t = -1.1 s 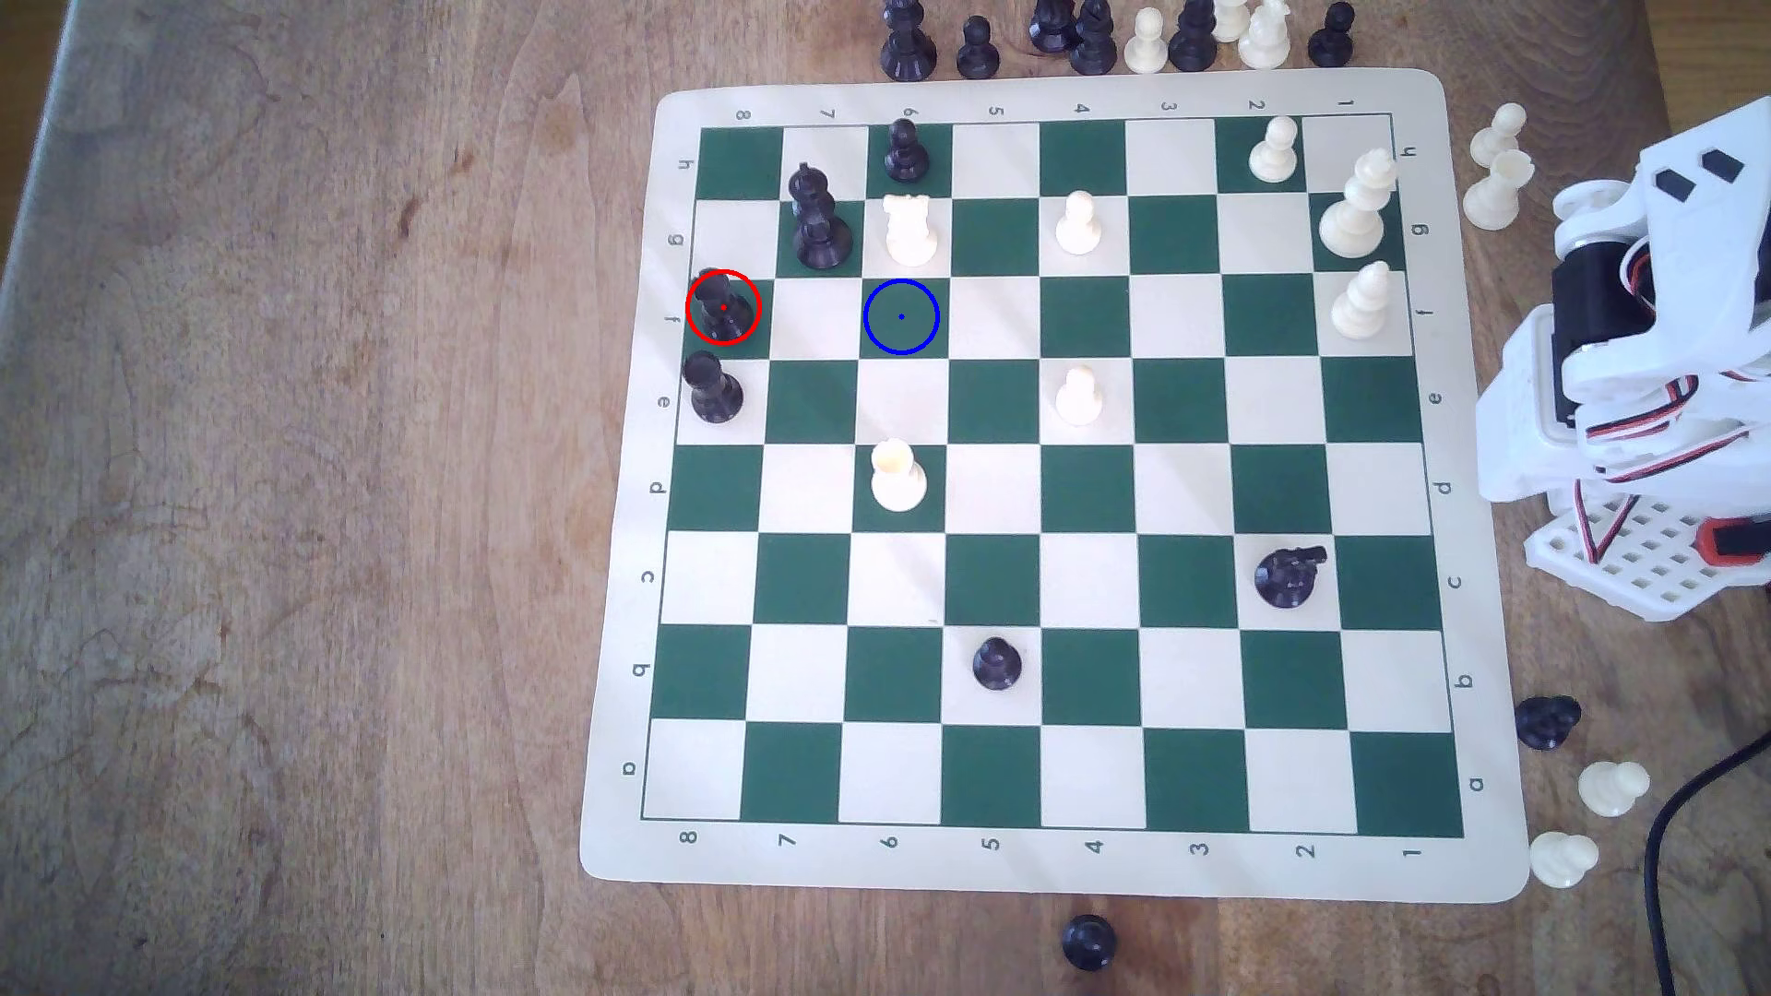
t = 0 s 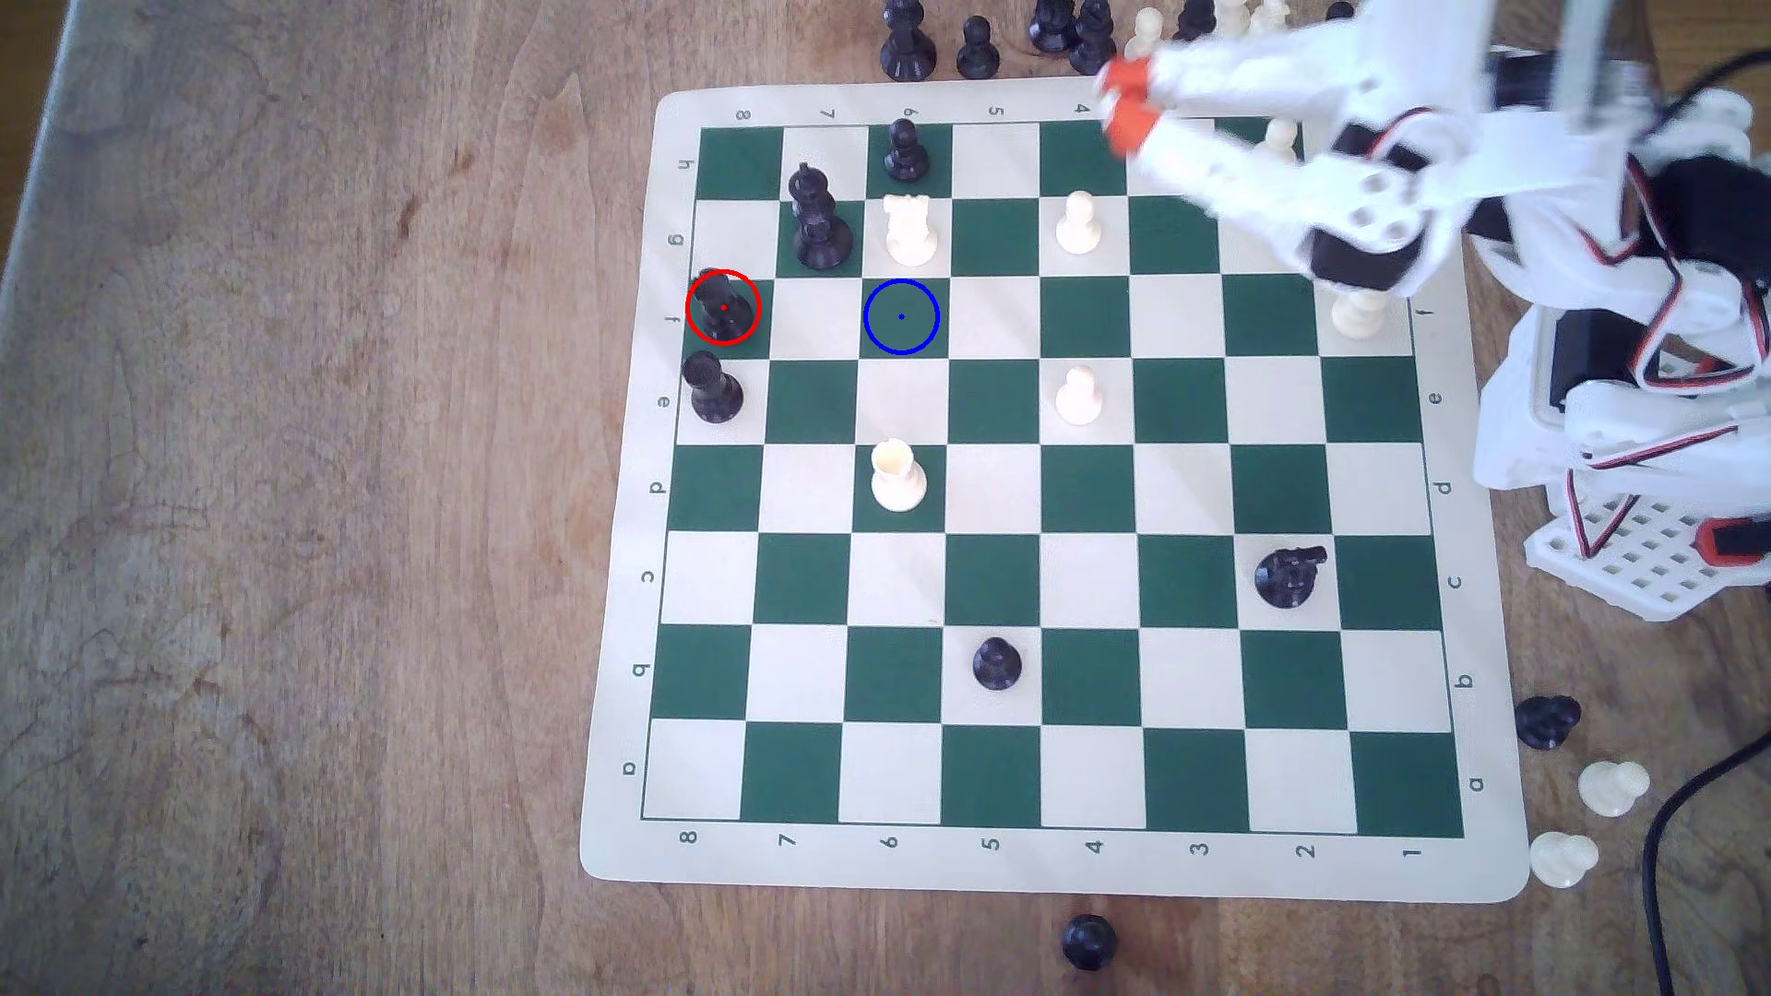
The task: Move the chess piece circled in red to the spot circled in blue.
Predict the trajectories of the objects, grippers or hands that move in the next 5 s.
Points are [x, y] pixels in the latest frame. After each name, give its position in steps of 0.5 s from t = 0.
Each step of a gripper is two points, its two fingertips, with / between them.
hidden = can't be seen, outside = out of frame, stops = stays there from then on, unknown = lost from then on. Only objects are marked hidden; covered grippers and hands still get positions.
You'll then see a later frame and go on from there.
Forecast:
gripper: [1063, 161]/[1063, 160] [958, 288]/[958, 287] [870, 330]/[870, 329] [726, 297]/[729, 285] [707, 290]/[717, 256] [686, 290]/[696, 258] [688, 290]/[699, 255] [698, 305]/[708, 269] [693, 306]/[704, 270] [693, 311]/[697, 296] [671, 258]/[675, 243]

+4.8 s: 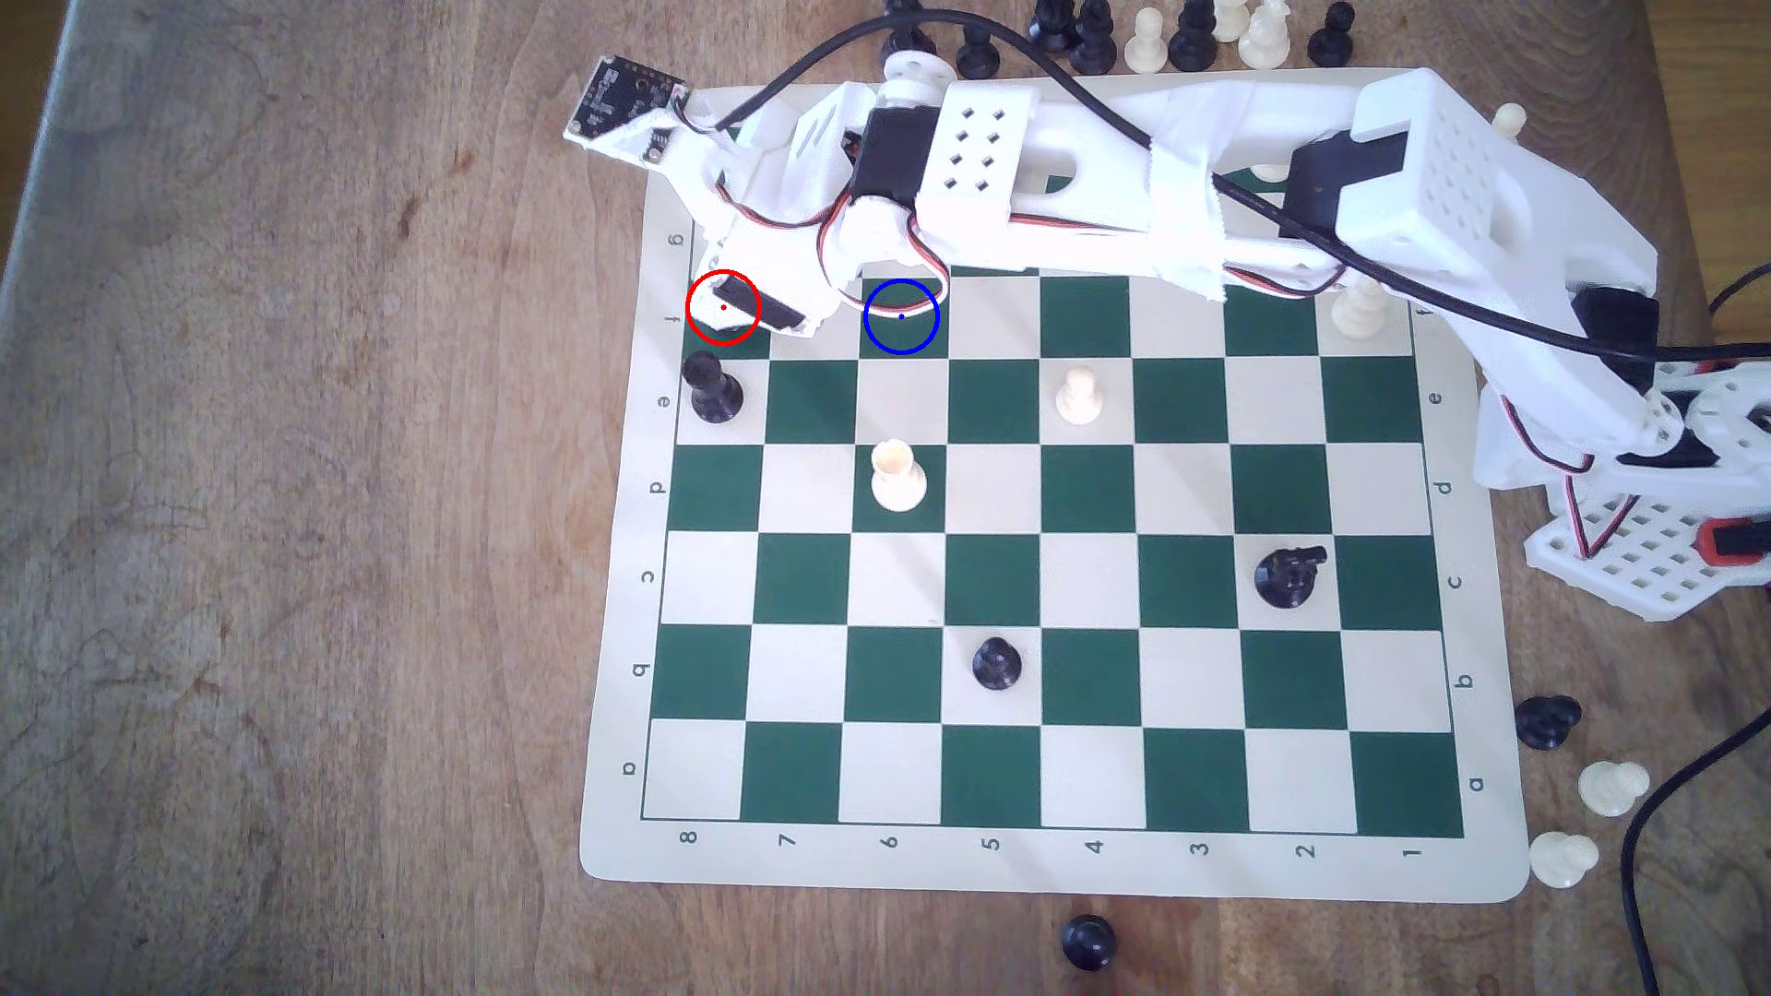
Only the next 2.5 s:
gripper: [693, 310]/[697, 295] [705, 242]/[709, 226] [800, 314]/[803, 298] [840, 287]/[843, 271] [853, 311]/[856, 296] [874, 326]/[876, 309]

